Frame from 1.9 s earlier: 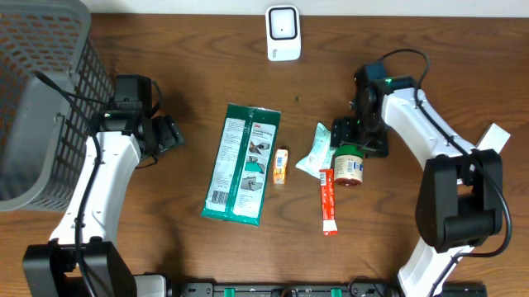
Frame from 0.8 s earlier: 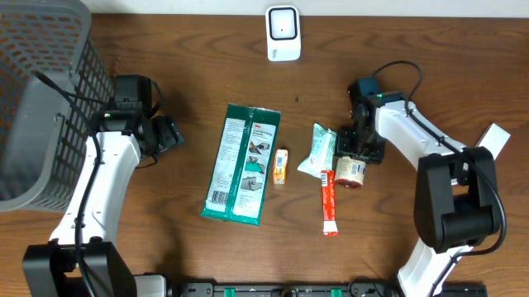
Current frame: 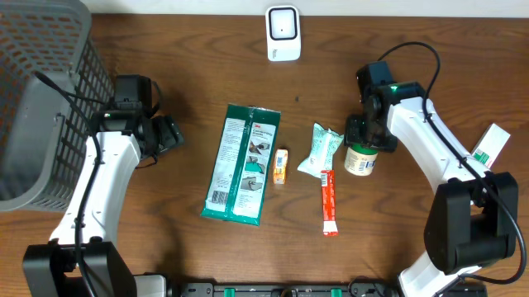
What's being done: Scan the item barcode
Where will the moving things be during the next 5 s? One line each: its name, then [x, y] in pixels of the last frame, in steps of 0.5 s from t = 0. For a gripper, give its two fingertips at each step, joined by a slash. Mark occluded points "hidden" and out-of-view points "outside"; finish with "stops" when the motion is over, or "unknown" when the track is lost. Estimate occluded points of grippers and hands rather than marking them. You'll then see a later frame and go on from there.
robot's right gripper: [349, 142]/[374, 146] [348, 146]/[383, 150] [346, 148]/[385, 153] [345, 149]/[377, 153] [343, 149]/[373, 152] [343, 143]/[381, 148] [347, 153]/[383, 156] [345, 164]/[376, 162] [348, 165]/[372, 161] stops

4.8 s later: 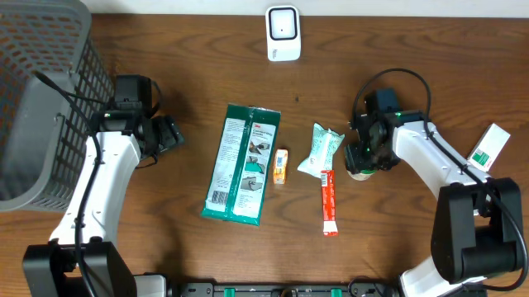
small jar with green lid: [364, 163] [364, 164] [364, 164] [362, 141] [360, 111] [356, 52] [316, 21] [283, 13] [280, 9] [284, 9] [286, 11]
robot's right gripper: [349, 167]/[371, 163] [349, 166]/[371, 162] [348, 167]/[371, 163] [344, 165]/[366, 163] [349, 110]/[375, 107] [354, 47]/[383, 42] [286, 25]/[310, 20] outside outside stops

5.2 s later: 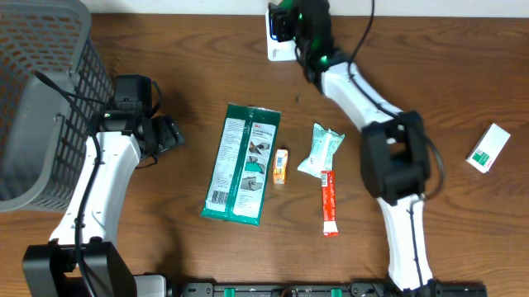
small jar with green lid: [286, 12] [334, 62] [383, 111] [422, 141] [448, 147] [455, 145] stops
robot's right gripper: [275, 5]/[297, 2] [369, 36]/[398, 37] [376, 110]/[401, 113] [409, 136]/[432, 146] [441, 142]/[462, 156] [437, 131]/[470, 154] [448, 116]/[485, 141] [380, 119]/[397, 124] [325, 142]/[338, 144] [321, 146]/[332, 150] [314, 140]/[329, 144]

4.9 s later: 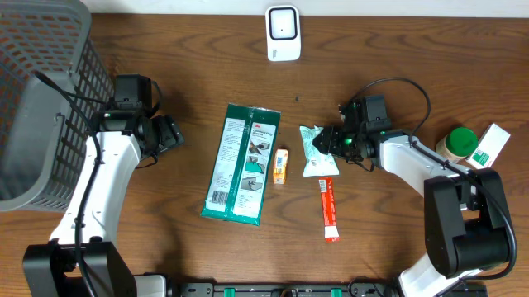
mint green packet: [318, 151] [318, 151] [313, 152] [313, 152] [313, 151] [319, 147] [332, 142] [336, 147] [336, 153] [338, 156] [341, 161]
robot's right gripper: [314, 142]/[330, 147] [311, 152]/[330, 158] [305, 154]/[325, 163] [313, 140]/[332, 151] [317, 145]/[326, 150] [323, 146]/[323, 146] [337, 130]/[337, 130] [338, 143]/[338, 143] [338, 145]/[338, 145] [339, 149]/[340, 149] [341, 153]/[342, 153]

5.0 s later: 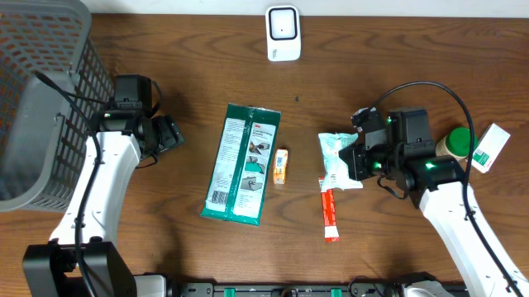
mint green packet: [341, 161] [349, 140] [358, 118] [365, 101] hidden hidden hidden [279, 12] [279, 13] [282, 12] [308, 24]
robot's right gripper: [341, 153]/[342, 153] [349, 137]/[349, 137] [349, 129]/[349, 129] [364, 82]/[365, 82] [317, 51]/[317, 50] outside outside [275, 11]/[275, 11] [276, 12]/[276, 12] [277, 11]/[277, 11] [297, 0]/[297, 0]

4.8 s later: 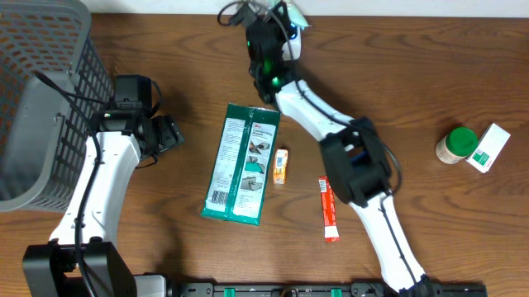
small jar with green lid: [456, 145] [456, 145] [456, 145] [456, 145] [456, 145] [456, 145] [456, 145] [465, 147] [473, 148] stops
mint green packet: [286, 10] [340, 45] [395, 79] [418, 111] [420, 140] [422, 146] [422, 146] [431, 146] [440, 147] stops
robot's right gripper: [284, 3]/[284, 3] [327, 13]/[327, 13] [421, 60]/[421, 60] [425, 115]/[425, 115] [402, 124]/[436, 134] [418, 119]/[421, 120] [401, 134]/[401, 134] [429, 147]/[429, 147] [397, 124]/[419, 129] [342, 166]/[359, 169] [323, 208]/[341, 206]

